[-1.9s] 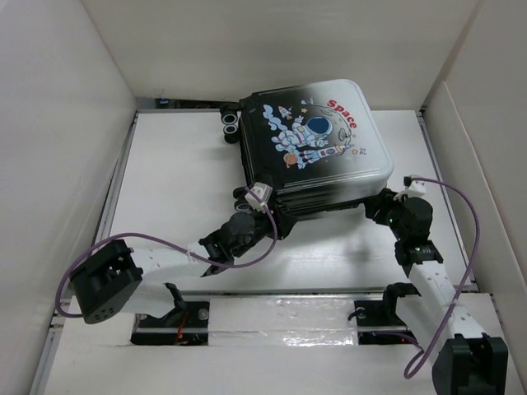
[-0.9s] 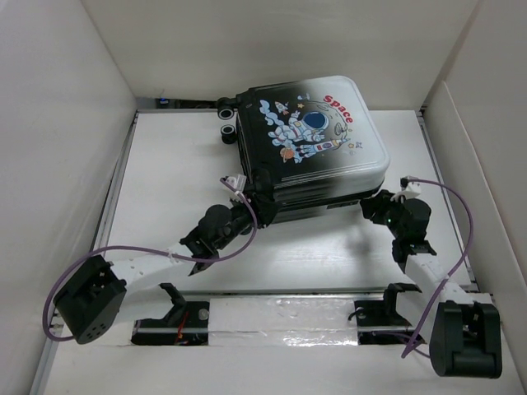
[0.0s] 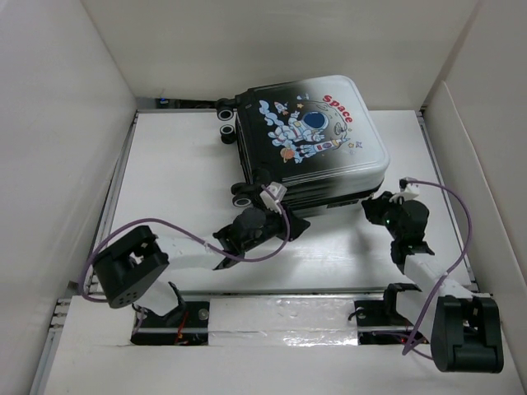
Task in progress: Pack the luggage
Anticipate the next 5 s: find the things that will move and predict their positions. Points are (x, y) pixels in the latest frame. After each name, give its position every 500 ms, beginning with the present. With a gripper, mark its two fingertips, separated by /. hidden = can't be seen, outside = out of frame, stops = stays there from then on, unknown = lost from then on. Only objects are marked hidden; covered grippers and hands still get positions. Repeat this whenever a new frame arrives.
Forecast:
space-themed suitcase: (308, 146) (294, 143) (289, 142) (293, 137) (292, 136) (292, 136) (292, 136) (290, 133) (289, 132) stops
robot's left gripper: (303, 220)/(306, 221) (325, 209)/(328, 210) (326, 206)/(329, 207) (320, 200)/(324, 201) (308, 197)/(319, 200) (234, 177)/(250, 174) (197, 185)/(213, 173) (211, 175)/(225, 166) (213, 170)/(225, 163) (219, 168)/(226, 164) (215, 163)/(223, 159)
robot's right gripper: (362, 200)/(364, 200) (339, 214)/(342, 214) (343, 213)/(345, 214) (343, 210)/(346, 210) (328, 224)/(328, 224) (342, 204)/(354, 205) (338, 191)/(348, 191) (337, 185)/(346, 185) (336, 183)/(343, 184) (342, 180)/(343, 180) (330, 188)/(332, 188)

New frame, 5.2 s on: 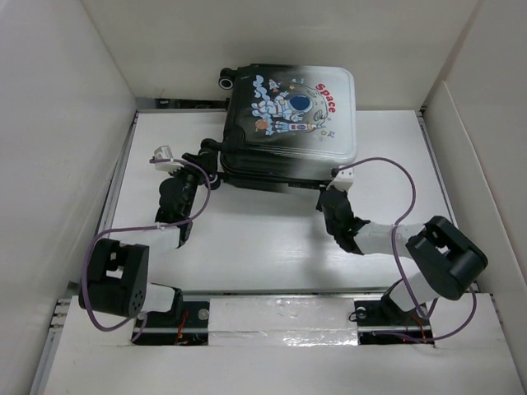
space-themed suitcase: (286, 128) (298, 134) (300, 135) (302, 137) (302, 137) (302, 137) (301, 135) (300, 133) (301, 133) (303, 134) (309, 134)
robot's left gripper: (207, 156)/(215, 152) (221, 170)/(229, 166) (221, 172)/(229, 168) (223, 174)/(231, 171) (222, 173)/(230, 170) (223, 174)/(231, 171) (225, 172)/(238, 169) (230, 169)/(241, 166) (231, 170)/(238, 168) (231, 171)/(239, 168) (252, 179)/(260, 177)
robot's right gripper: (321, 189)/(322, 189) (352, 188)/(352, 188) (359, 191)/(359, 191) (365, 191)/(365, 191) (363, 190)/(379, 195) (351, 192)/(362, 193) (348, 183)/(358, 184) (347, 183)/(350, 183) (356, 182)/(356, 182) (355, 185)/(355, 185) (283, 199)/(283, 199)

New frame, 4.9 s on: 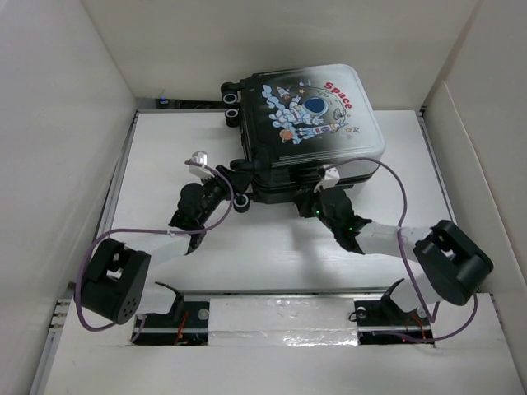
space-themed suitcase: (307, 134) (315, 135) (316, 137) (317, 139) (318, 140) (314, 144) (303, 138) (306, 138) (316, 143) (323, 147) (324, 148)
robot's left gripper: (243, 175)/(251, 173) (269, 187)/(278, 186) (215, 132)/(231, 124) (212, 123)/(226, 111) (220, 119)/(231, 106) (222, 121)/(224, 114) (216, 148)/(218, 144) (228, 167)/(231, 164) (268, 178)/(270, 177) (295, 196)/(300, 196) (248, 218)/(250, 217)
robot's right gripper: (293, 198)/(293, 198) (276, 204)/(276, 204) (287, 213)/(287, 213) (289, 215)/(289, 215) (296, 221)/(296, 221) (299, 225)/(299, 225) (328, 203)/(328, 203) (318, 204)/(318, 204) (274, 201)/(274, 201) (277, 215)/(277, 215) (278, 217)/(278, 217)

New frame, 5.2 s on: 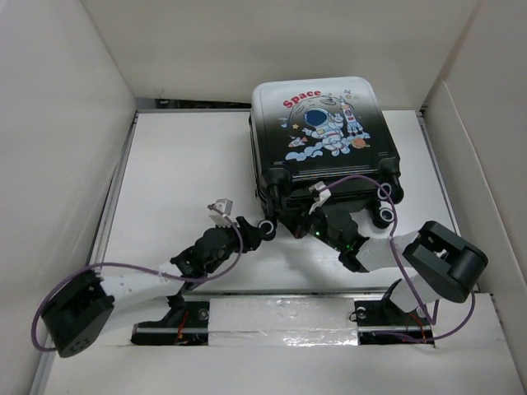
robot's left gripper: (253, 229)/(261, 229) (270, 215)/(278, 216) (279, 211)/(286, 212) (282, 211)/(283, 211) (275, 211)/(282, 212) (275, 211)/(281, 211) (280, 211)/(281, 212) (265, 216)/(266, 216) (264, 216)/(265, 216) (264, 215)/(265, 215) (243, 204)/(243, 204)
robot's right gripper: (278, 217)/(278, 217) (286, 222)/(296, 217) (305, 226)/(310, 223) (304, 230)/(308, 228) (303, 231)/(307, 229) (304, 234)/(308, 233) (304, 234)/(306, 232) (288, 221)/(305, 211) (257, 214)/(277, 204) (262, 201)/(279, 198) (285, 209)/(303, 205)

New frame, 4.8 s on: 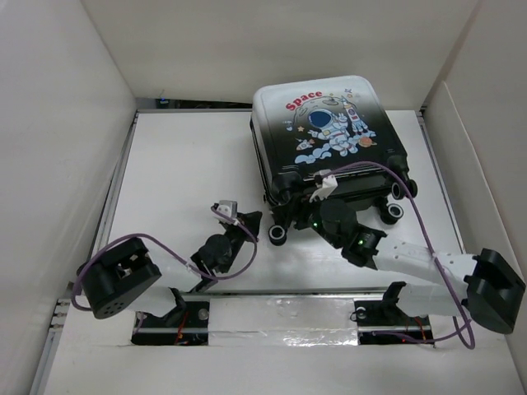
space-themed suitcase: (329, 148) (331, 148) (332, 148) (332, 148) (332, 148) (332, 148) (332, 148) (333, 148) (317, 141) (311, 139) (309, 139)
robot's left gripper: (257, 210)/(257, 210) (267, 210)/(270, 212) (286, 224)/(293, 228) (288, 222)/(294, 225) (287, 217)/(292, 219) (291, 217)/(293, 218) (295, 216)/(295, 216) (294, 216)/(294, 216) (249, 188)/(249, 188) (235, 184)/(235, 184) (217, 187)/(219, 186)
robot's right gripper: (275, 205)/(293, 202) (286, 211)/(304, 206) (283, 213)/(301, 206) (283, 214)/(300, 207) (282, 214)/(299, 207) (282, 213)/(298, 206) (284, 212)/(301, 206) (286, 214)/(302, 207) (302, 211)/(302, 211) (277, 211)/(295, 202) (232, 193)/(254, 187)

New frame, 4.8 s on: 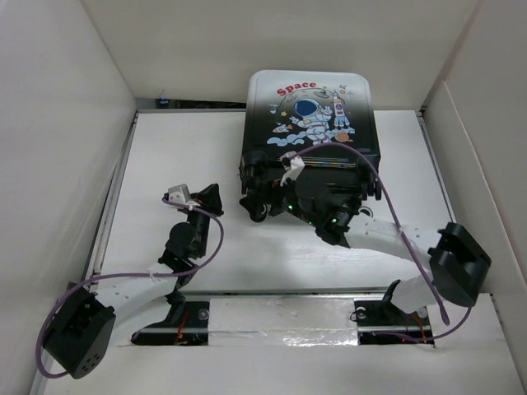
robot's left gripper: (213, 184)/(214, 184) (222, 190)/(226, 190) (236, 196)/(244, 197) (247, 200)/(257, 202) (255, 191)/(264, 193) (260, 190)/(260, 190) (258, 190)/(259, 190) (254, 189)/(255, 189) (253, 186)/(254, 186) (249, 182)/(249, 182) (244, 179)/(245, 179)
robot's right gripper: (241, 198)/(263, 191) (225, 183)/(247, 181) (246, 189)/(258, 189) (273, 187)/(273, 187) (270, 190)/(270, 190) (261, 194)/(275, 190) (247, 187)/(269, 183) (244, 177)/(263, 175) (257, 175)/(273, 174) (281, 177)/(282, 177) (264, 184)/(290, 178)

